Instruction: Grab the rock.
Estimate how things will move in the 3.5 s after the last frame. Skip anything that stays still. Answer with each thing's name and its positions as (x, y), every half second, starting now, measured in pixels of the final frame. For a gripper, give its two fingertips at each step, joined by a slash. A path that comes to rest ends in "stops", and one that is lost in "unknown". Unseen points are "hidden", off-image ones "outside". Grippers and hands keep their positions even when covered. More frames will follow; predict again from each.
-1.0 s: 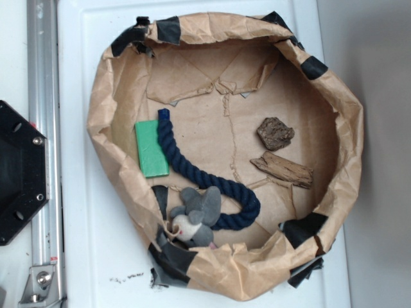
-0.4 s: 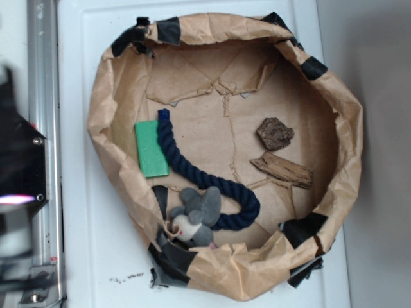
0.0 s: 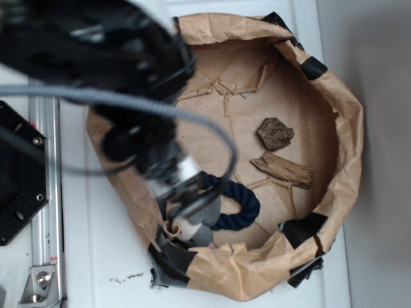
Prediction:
piece of wood: (283, 169) (283, 169) (283, 169) (283, 169) (283, 169) (282, 169) (277, 168) (274, 167)
black robot gripper: (127, 146)/(159, 184) (151, 122)/(189, 156) (179, 110)/(222, 141) (213, 116)/(261, 142) (235, 120)/(279, 141) (254, 123)/(292, 140) (240, 129)/(271, 148) (204, 120)/(231, 144)

